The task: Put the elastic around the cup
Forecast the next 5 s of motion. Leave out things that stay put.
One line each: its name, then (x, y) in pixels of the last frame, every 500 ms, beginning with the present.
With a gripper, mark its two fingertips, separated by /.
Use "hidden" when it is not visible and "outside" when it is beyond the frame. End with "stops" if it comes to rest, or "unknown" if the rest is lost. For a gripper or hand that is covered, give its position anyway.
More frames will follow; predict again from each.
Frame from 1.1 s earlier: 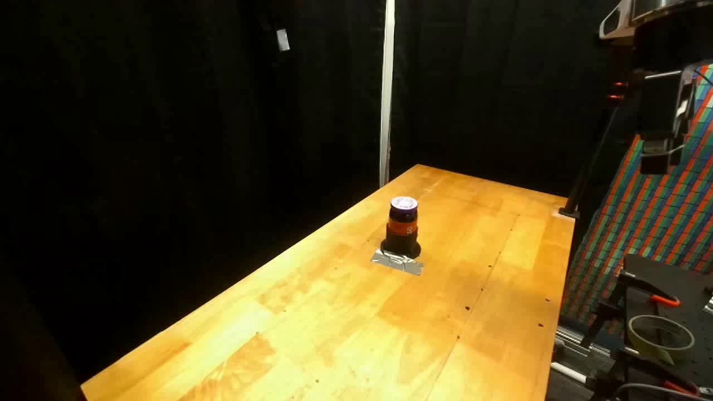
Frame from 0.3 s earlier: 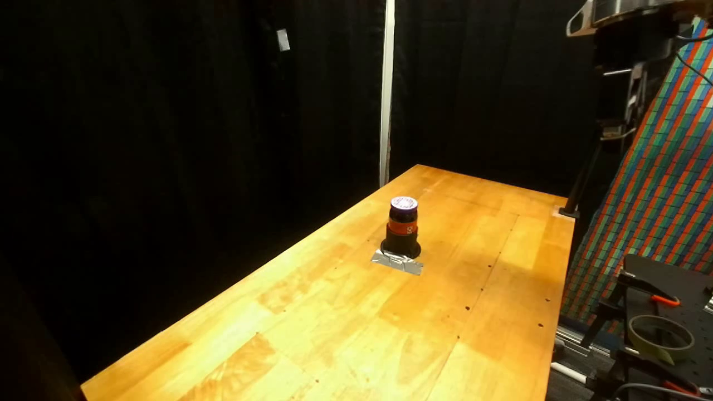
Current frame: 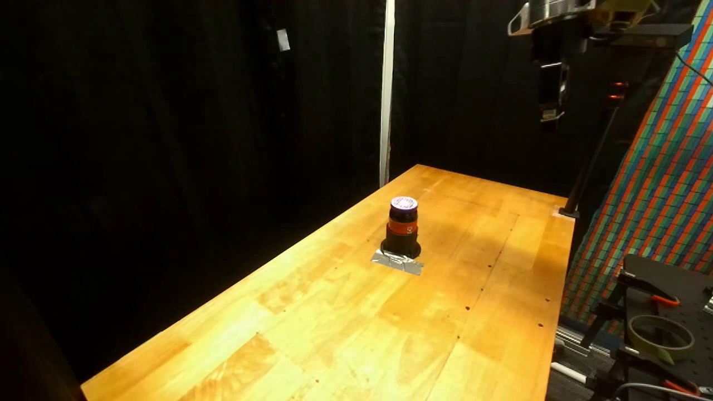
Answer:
thin white elastic band: (551, 117) (465, 129) (422, 161) (407, 184) (398, 200) (396, 206) (401, 210) (405, 212) (409, 214) (412, 213) (415, 210)
gripper: (555, 126)/(549, 133) (466, 135)/(464, 141) (425, 162)/(421, 172) (411, 185)/(406, 196) (403, 198)/(396, 211) (399, 202)/(391, 216) (412, 207)/(404, 222) (435, 210)/(427, 224) (434, 213)/(428, 224) (430, 213)/(429, 216) (436, 207)/(436, 208)

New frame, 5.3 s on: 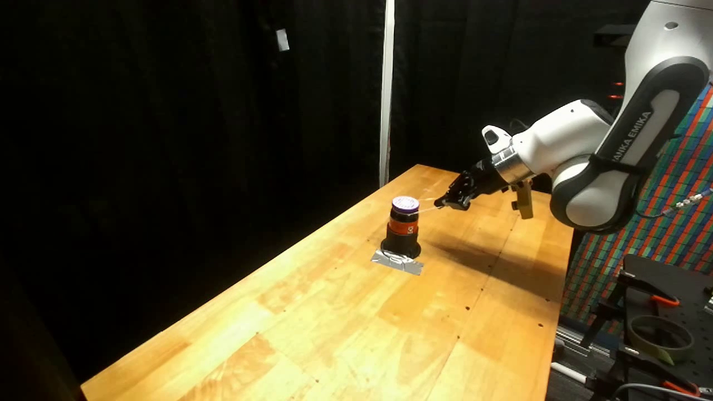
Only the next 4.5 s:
thin white elastic band: (417, 208) (417, 207) (417, 207) (416, 206) (414, 205) (415, 215) (407, 214) stops
gripper: (436, 206)/(436, 206) (433, 201)/(433, 201) (434, 199)/(434, 200) (435, 199)/(435, 199) (430, 196)/(430, 196) (436, 223)/(436, 223) (435, 210)/(435, 210) (424, 179)/(424, 179) (447, 184)/(444, 191) (487, 158)/(477, 174)

